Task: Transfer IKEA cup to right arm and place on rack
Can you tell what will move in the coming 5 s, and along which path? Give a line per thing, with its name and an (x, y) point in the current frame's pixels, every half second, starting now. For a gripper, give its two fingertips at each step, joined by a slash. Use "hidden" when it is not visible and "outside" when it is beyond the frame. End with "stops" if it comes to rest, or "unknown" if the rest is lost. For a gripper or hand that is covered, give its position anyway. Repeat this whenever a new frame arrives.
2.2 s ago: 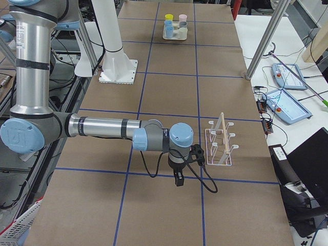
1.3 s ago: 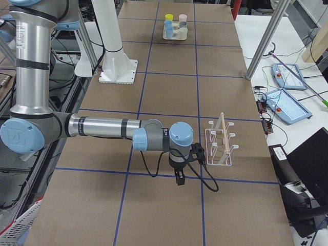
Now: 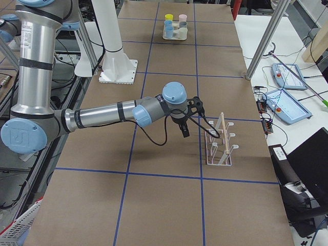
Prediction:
pink cup: (183, 18) (183, 18) (183, 18) (183, 18) (185, 17) (186, 16) (190, 9) (194, 2) (193, 2) (190, 4) (187, 12)
robot's left gripper: outside/(189, 4) (188, 9)/(185, 13) (187, 13)/(184, 16) (185, 16)/(184, 18) (184, 17)/(184, 17) (187, 13)/(187, 13) (195, 1)/(195, 1) outside outside (189, 1)/(189, 1) (186, 10)/(186, 10)
robot's right gripper: (180, 119)/(185, 134) (176, 108)/(180, 121) (175, 105)/(179, 118) (175, 105)/(179, 118) (175, 105)/(179, 118) (180, 99)/(185, 112) (189, 78)/(196, 89) (192, 63)/(201, 72) (188, 58)/(198, 64) (182, 50)/(192, 55) (176, 43)/(186, 46)

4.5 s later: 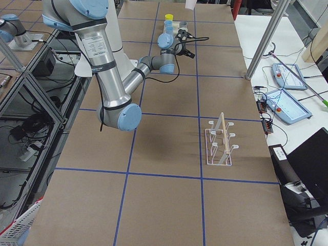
pink cup: (191, 3) (188, 12) (185, 20) (182, 27) (180, 32) (180, 34) (180, 35) stops
robot's left gripper: (189, 0)/(189, 0) (186, 9)/(187, 9) (183, 17)/(183, 17) (179, 27)/(179, 27) (177, 31)/(177, 31) (177, 32)/(177, 32) (177, 32)/(178, 32) (178, 33)/(178, 33) (179, 33)/(179, 33) (179, 33)/(180, 33) (177, 31)/(183, 30)
robot's right gripper: (183, 51)/(192, 56) (176, 43)/(186, 47) (174, 43)/(184, 47) (174, 42)/(184, 46) stops

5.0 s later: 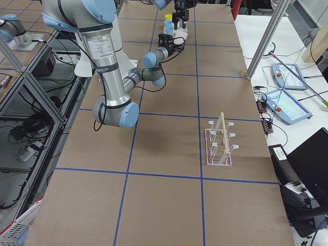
pink cup: (180, 37) (189, 43) (198, 54) (211, 78) (228, 99) (244, 120) (245, 132) (243, 141) (241, 144) (239, 146) (238, 148)
robot's left gripper: (177, 31)/(183, 30) (181, 29)/(188, 28) (190, 21)/(193, 24) (194, 5)/(193, 10) (194, 2)/(192, 6) stops
robot's right gripper: (176, 42)/(184, 44) (183, 47)/(190, 48) (192, 61)/(200, 62) (201, 86)/(211, 85) (218, 114)/(230, 108) (240, 128)/(252, 121) (245, 143)/(256, 135) (240, 147)/(250, 140) (238, 151)/(248, 144) (237, 153)/(246, 146) (236, 153)/(245, 147)

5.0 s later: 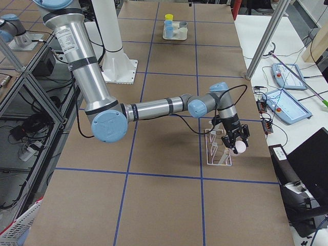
grey cup: (183, 26) (183, 26) (183, 26) (183, 26) (183, 26) (183, 26) hidden hidden hidden hidden (187, 17)
robot's left gripper: (192, 3)/(191, 7) (192, 3)/(191, 7) (192, 3)/(191, 7) (193, 1)/(190, 5) (192, 2)/(189, 7) (189, 9)/(186, 14) (188, 15)/(186, 20) (186, 20)/(184, 24) (183, 23)/(182, 25) (182, 24)/(182, 25) (186, 17)/(186, 17)
robot's right gripper: (236, 153)/(245, 147) (235, 152)/(245, 145) (237, 147)/(249, 138) (231, 127)/(246, 119) (212, 99)/(228, 98) (195, 72)/(206, 79) (189, 66)/(199, 73) stops

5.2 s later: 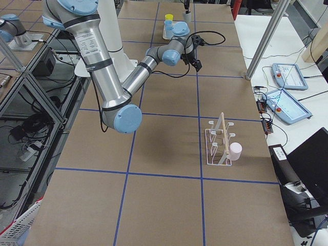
grey cup: (187, 17) (189, 11) (190, 9) (186, 17) (183, 25) (182, 28) (181, 29) (181, 31) (183, 35) (186, 40) (193, 47)
robot's left gripper: (188, 13)/(188, 13) (190, 4)/(191, 4) (188, 7)/(188, 7) (182, 18)/(182, 17) (179, 24)/(180, 24) (179, 27)/(179, 27) (179, 29)/(179, 29) (179, 30)/(179, 30) (178, 29)/(180, 29) (178, 27)/(184, 24) (181, 28)/(187, 26)
robot's right gripper: (187, 64)/(197, 70) (184, 58)/(195, 63) (180, 49)/(190, 53) (175, 41)/(186, 44) (174, 38)/(185, 40) (174, 37)/(185, 38) (174, 37)/(185, 38) (174, 36)/(185, 37) (177, 38)/(185, 39) (180, 44)/(188, 45) (187, 51)/(194, 52)

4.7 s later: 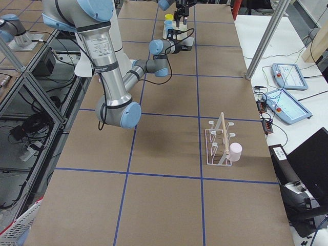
grey cup: (188, 43) (197, 52) (208, 62) (219, 74) (229, 91) (239, 107) (247, 120) (246, 125) (245, 129) (245, 132) (244, 133)
robot's left gripper: (179, 28)/(185, 25) (183, 27)/(188, 25) (187, 22)/(189, 22) (191, 14)/(191, 16) stops
robot's right gripper: (183, 47)/(191, 48) (190, 55)/(198, 56) (201, 67)/(210, 65) (215, 79)/(225, 73) (229, 95)/(239, 87) (240, 113)/(249, 104) (243, 127)/(252, 119) (243, 131)/(251, 124) (241, 134)/(249, 127) (243, 137)/(251, 129) (241, 139)/(249, 131)

